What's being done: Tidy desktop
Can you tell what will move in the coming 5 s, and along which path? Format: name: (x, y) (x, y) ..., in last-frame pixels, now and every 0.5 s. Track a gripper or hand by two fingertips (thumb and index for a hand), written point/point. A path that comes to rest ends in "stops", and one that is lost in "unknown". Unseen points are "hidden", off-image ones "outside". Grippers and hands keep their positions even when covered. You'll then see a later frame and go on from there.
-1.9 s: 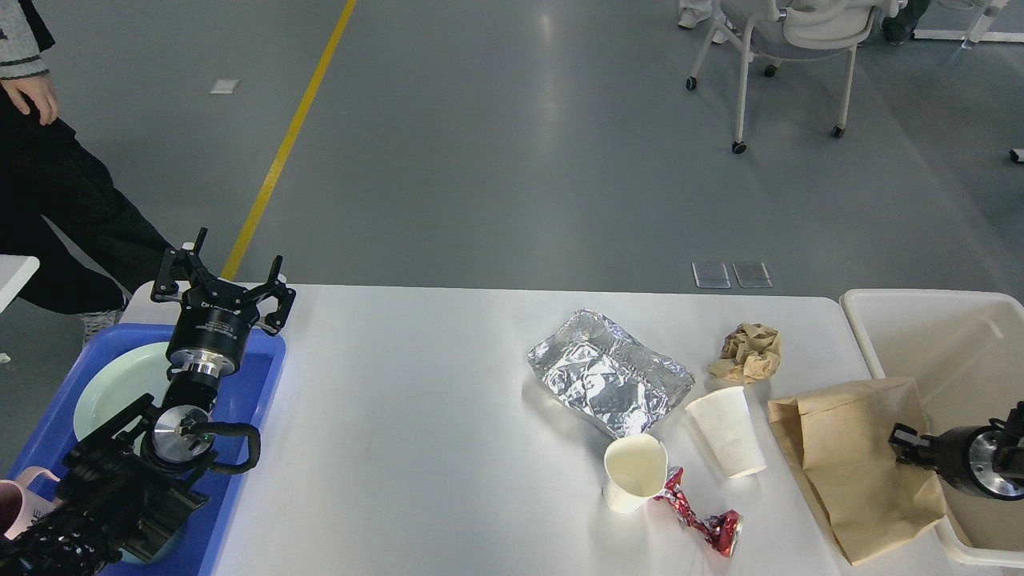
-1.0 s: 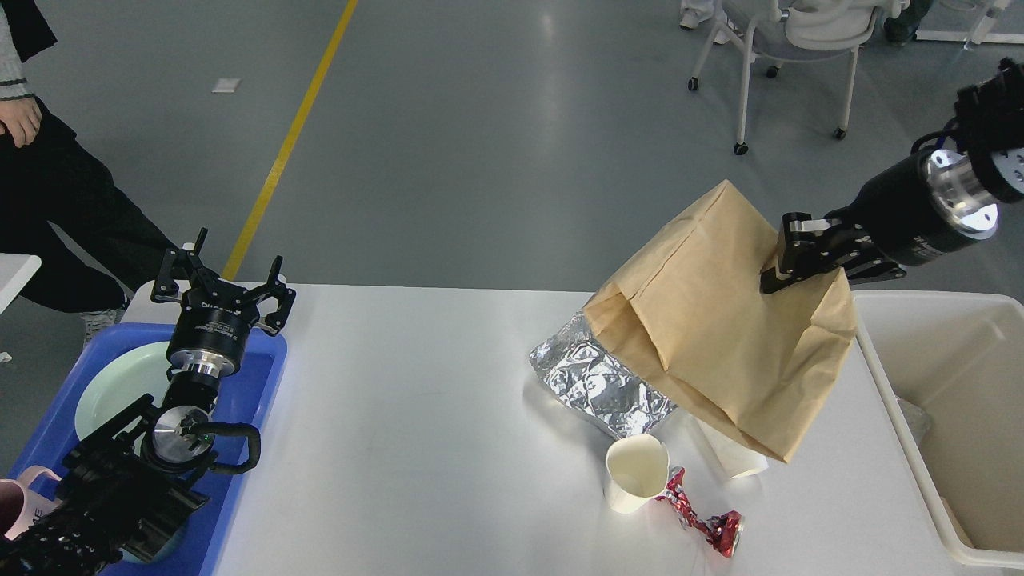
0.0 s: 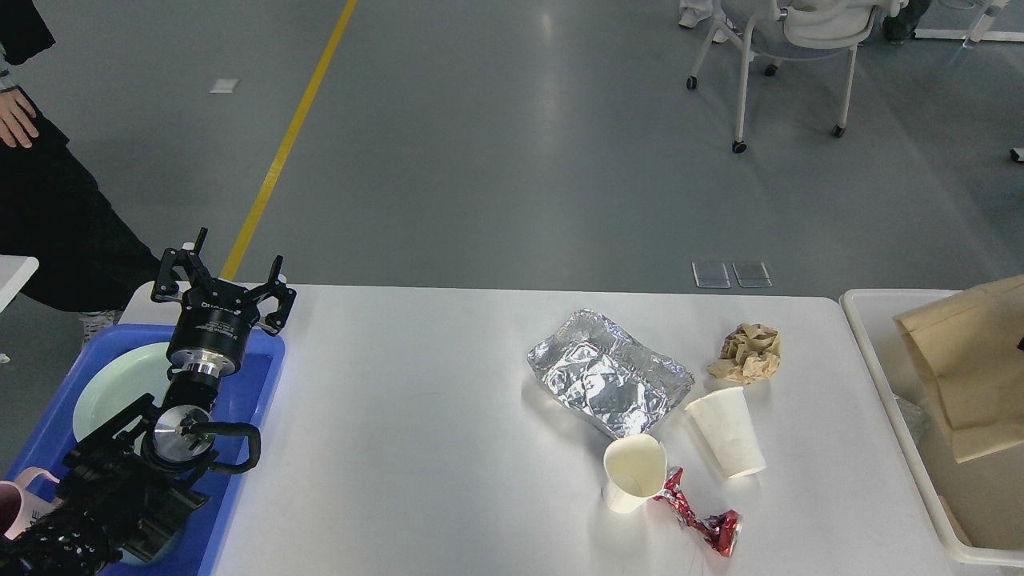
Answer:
brown paper bag: (982, 368) (982, 423) (956, 459) (954, 473) (952, 483) stops
crushed red can: (699, 514) (699, 514) (699, 514) (699, 514) (699, 514) (699, 514) (699, 514) (699, 514) (707, 504) (718, 488) (736, 424)
human hand: (34, 114)/(37, 134) (15, 121)/(12, 136) (40, 118)/(37, 134) outside outside outside outside outside outside outside outside
robot's right gripper: outside outside (1022, 360)/outside (911, 238)/(971, 278) (752, 379)/(819, 408) (771, 465)/(833, 506) (731, 499)/(782, 554) (695, 514)/(740, 570) (703, 531)/(703, 531) (710, 530)/(710, 530) (772, 481)/(772, 481)

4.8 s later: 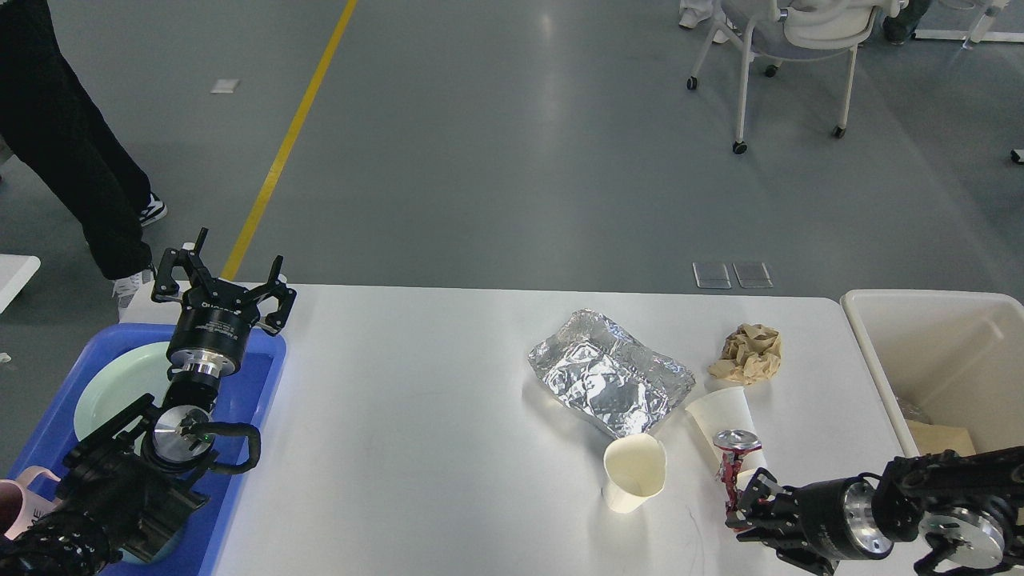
crushed red can: (734, 477) (739, 357) (754, 249) (918, 284) (1018, 347) hidden hidden hidden hidden hidden hidden
robot's right gripper: (734, 520)/(734, 520) (796, 363)/(796, 363) (774, 294)/(774, 294) (963, 336)/(963, 336) outside (1005, 386)/outside (922, 286)/(984, 324) (735, 243)/(795, 272) (683, 364)/(752, 383) (830, 336)/(897, 365) (842, 339)/(894, 385)

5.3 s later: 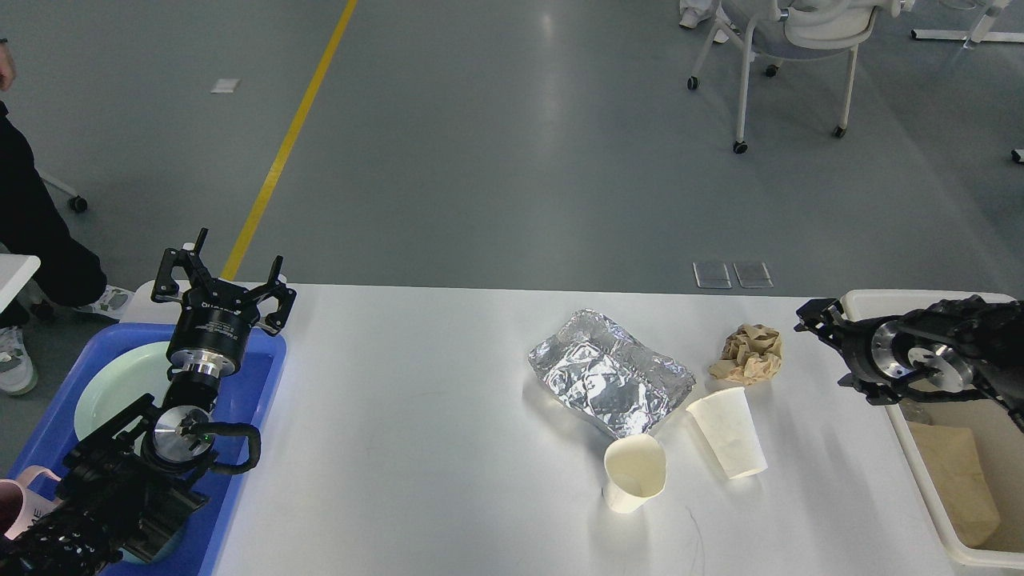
crumpled brown paper ball: (747, 354) (747, 354) (745, 355) (752, 351) (787, 322) (752, 305) (881, 318) hidden hidden hidden hidden
human hand: (3, 80)/(6, 90) (8, 85)/(17, 94) (19, 94)/(34, 102) (30, 110)/(47, 122) (41, 119)/(59, 132) (42, 127)/(54, 139) (27, 121)/(40, 133) (22, 111)/(38, 122) (35, 109)/(49, 121) (29, 115)/(45, 127) (23, 120)/(39, 133)
robot's right gripper: (805, 327)/(846, 376) (767, 321)/(792, 374) (748, 338)/(755, 365) (748, 358)/(748, 358) (786, 342)/(786, 342) (774, 309)/(774, 309) (822, 303)/(822, 303) outside outside (998, 332)/outside (855, 184)/(909, 223)

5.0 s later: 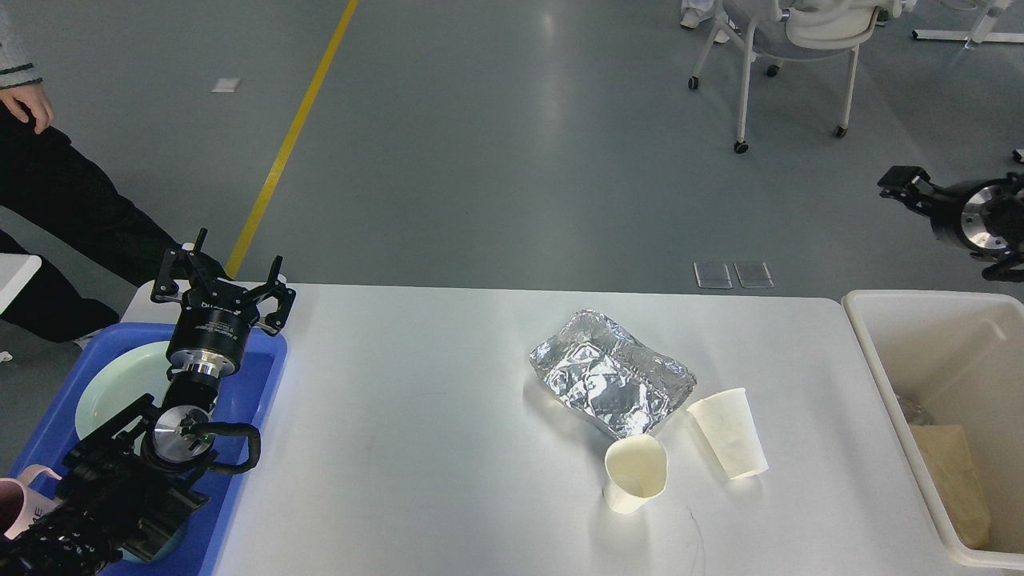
white paper cup: (728, 432) (728, 432) (728, 432) (728, 432) (728, 432) (729, 430) (733, 428) (754, 362) (774, 297) (898, 337) (989, 400)
human hand: (24, 120)/(40, 133) (11, 118)/(27, 131) (7, 117)/(23, 130) (15, 116)/(31, 128) (20, 116)/(36, 129) (18, 117)/(34, 130) (16, 117)/(32, 130) (17, 118)/(33, 130) (18, 121)/(28, 133) (19, 129)/(18, 145) outside
robot's right gripper: (865, 185)/(918, 225) (669, 283)/(734, 304) (689, 389)/(754, 415) (673, 430)/(732, 454) (704, 423)/(764, 435) (713, 435)/(763, 445) (732, 435)/(732, 435) (779, 382)/(779, 382) (706, 289)/(706, 289) (834, 317)/(834, 317) (965, 394)/outside

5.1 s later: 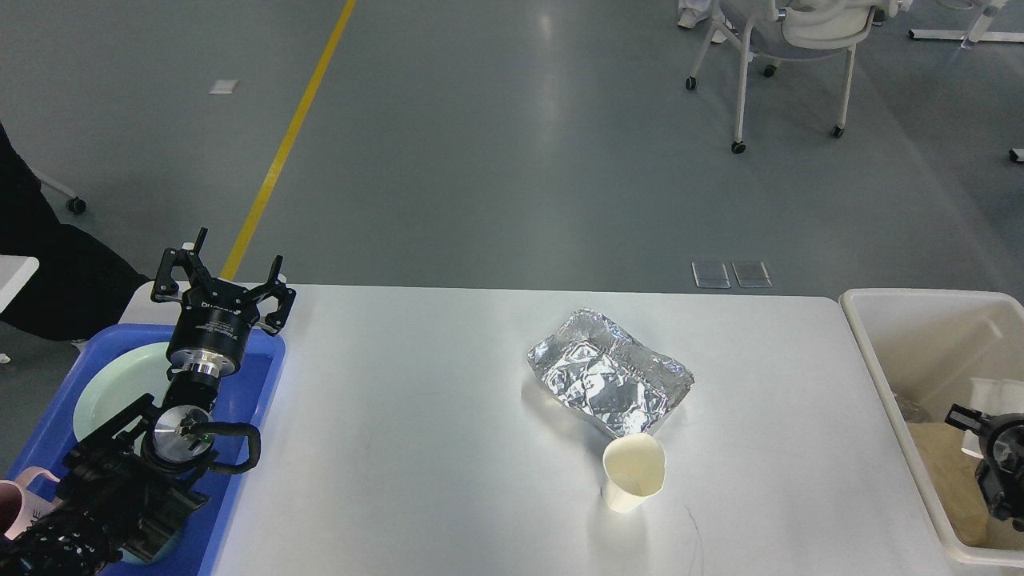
white paper cup: (995, 416) (924, 460) hidden hidden hidden hidden hidden hidden hidden hidden hidden
white paper cup: (634, 472) (634, 472) (634, 472) (634, 472) (634, 472) (634, 472) (634, 472) (632, 468) (662, 438) (753, 401) (902, 383)
robot's right gripper: (965, 406)/outside (969, 397)/outside (873, 248)/(934, 280) (665, 317)/(732, 342) (678, 408)/(743, 440) (637, 458)/(697, 494) (627, 462)/(674, 494) (645, 468)/(645, 468) (668, 449)/(668, 449) (743, 394)/(743, 394) (910, 337)/(910, 337)

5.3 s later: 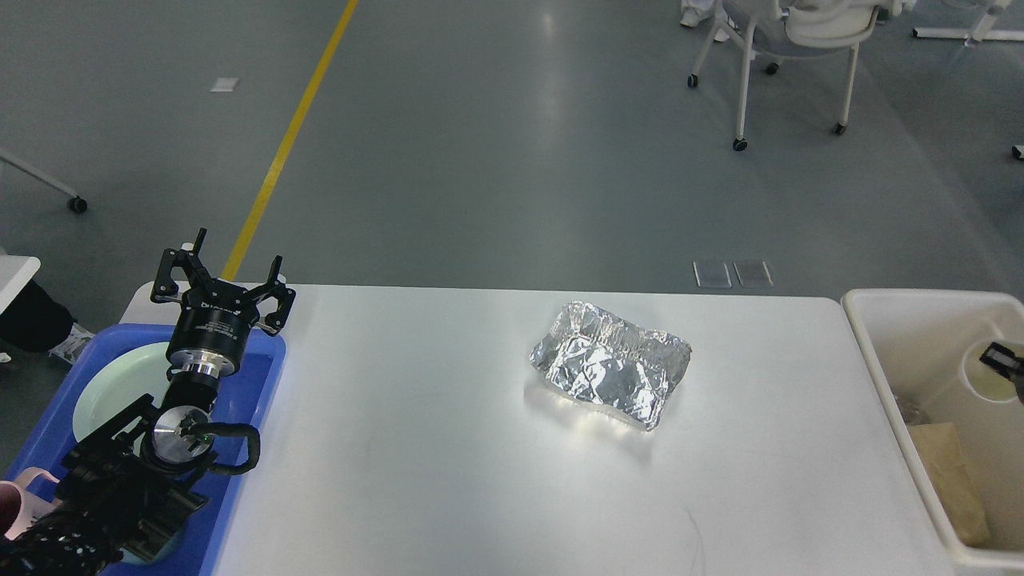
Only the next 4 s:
aluminum foil tray: (611, 363) (611, 363) (611, 363) (611, 363) (611, 363) (611, 363) (611, 363) (611, 365) (659, 298)
robot's right gripper: (1020, 373)/(1020, 373) (970, 406)/outside (950, 345)/(1006, 392) (766, 224)/(818, 263) (668, 351)/(728, 377) (653, 380)/(703, 412) (668, 393)/(668, 393) (671, 389)/(671, 389) (727, 332)/(727, 332)

